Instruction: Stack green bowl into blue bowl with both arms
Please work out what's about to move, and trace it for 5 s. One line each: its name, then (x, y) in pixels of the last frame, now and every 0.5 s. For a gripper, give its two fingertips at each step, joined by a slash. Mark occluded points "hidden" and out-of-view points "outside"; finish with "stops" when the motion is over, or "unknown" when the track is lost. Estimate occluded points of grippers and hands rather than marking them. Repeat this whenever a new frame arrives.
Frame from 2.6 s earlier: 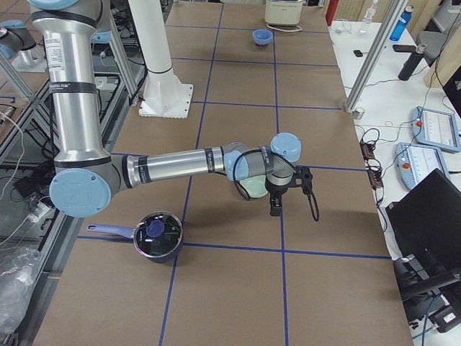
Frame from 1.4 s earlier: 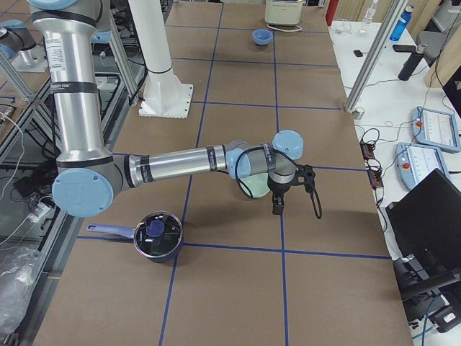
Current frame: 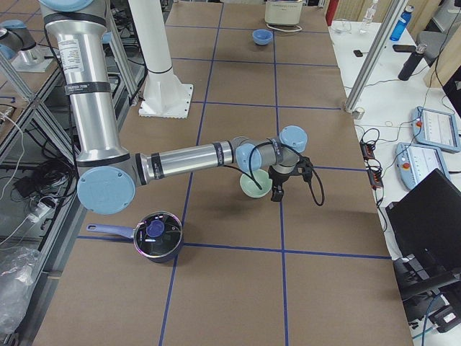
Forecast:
blue bowl: (262, 37) (262, 37) (262, 37) (262, 37) (262, 37) (262, 37) (262, 37) (263, 38) (265, 38) (266, 37) (266, 45)
robot's left gripper: outside (268, 4)/(268, 10) (268, 12)/(268, 18) (268, 19)/(268, 25) (266, 23)/(266, 29) (265, 27)/(264, 32) (264, 31)/(263, 34) (263, 33)/(263, 33) (263, 33)/(263, 34) (265, 33)/(265, 33) (264, 39)/(264, 40)
robot's right gripper: (271, 179)/(273, 199) (266, 178)/(268, 197) (264, 178)/(266, 197) (260, 181)/(261, 200) (259, 183)/(260, 202) (259, 182)/(260, 201) (259, 181)/(260, 201) (259, 181)/(261, 201) (260, 181)/(261, 200) (258, 185)/(259, 204) (256, 189)/(257, 208)

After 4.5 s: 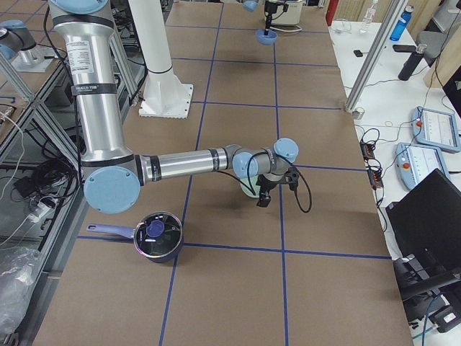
green bowl: (256, 185) (256, 185) (256, 184) (258, 178) (260, 166) (266, 144) (270, 127) (269, 125) (269, 123) (270, 120) (268, 115)
blue bowl: (267, 37) (265, 46) (264, 55) (262, 64) (259, 74) (256, 84) (254, 94) (252, 97) (251, 98) stops
robot's left gripper: (265, 33)/(265, 34) (264, 41)/(264, 41) (261, 53)/(261, 53) (259, 59)/(259, 59) (256, 70)/(256, 70) (253, 82)/(254, 82) (250, 88)/(250, 89) (249, 91)/(249, 92) (249, 92)/(249, 92) (247, 92)/(248, 94) (250, 79)/(252, 85)
robot's right gripper: (257, 186)/(258, 204) (256, 189)/(257, 208) (256, 186)/(257, 200) (256, 190)/(256, 191) (261, 174)/(261, 175) (272, 149)/(272, 150) (274, 137)/(274, 138) (274, 135)/(274, 136) (274, 135)/(274, 136) (274, 135)/(274, 135) (274, 123)/(274, 124)

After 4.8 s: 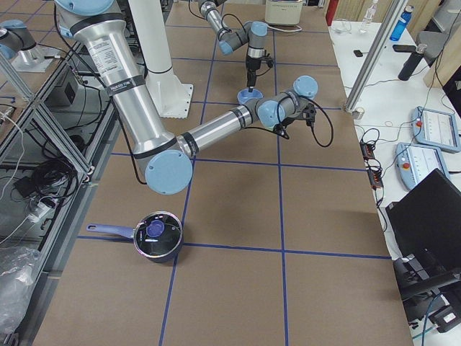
green bowl: (270, 119) (264, 108) (258, 98) (252, 88) (250, 87) (249, 89) (250, 92) (250, 94) stops
robot's left gripper: (248, 86)/(249, 91) (259, 63)/(261, 68) (267, 41)/(267, 46) (266, 31)/(265, 36) (262, 23)/(259, 28) (261, 17)/(257, 22) stops
robot's right gripper: (275, 129)/(275, 130) (270, 110)/(270, 110) (261, 97)/(261, 98) (252, 96)/(252, 97) (249, 96)/(249, 96) (249, 98)/(249, 98) (248, 99)/(248, 100) (249, 99)/(249, 100) (249, 100)/(249, 101) (250, 96)/(250, 103) (258, 91)/(258, 105)

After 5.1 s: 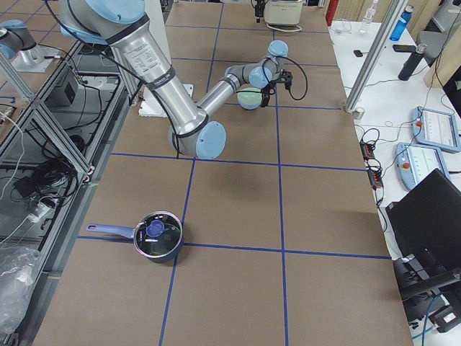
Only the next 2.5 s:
robot's left gripper: (261, 16)/(257, 21) (265, 5)/(261, 10) outside outside outside outside
robot's right gripper: (262, 92)/(262, 106) (288, 118)/(290, 135) (304, 159)/(310, 179) (298, 193)/(304, 216) (279, 206)/(283, 230) (265, 208)/(268, 233)

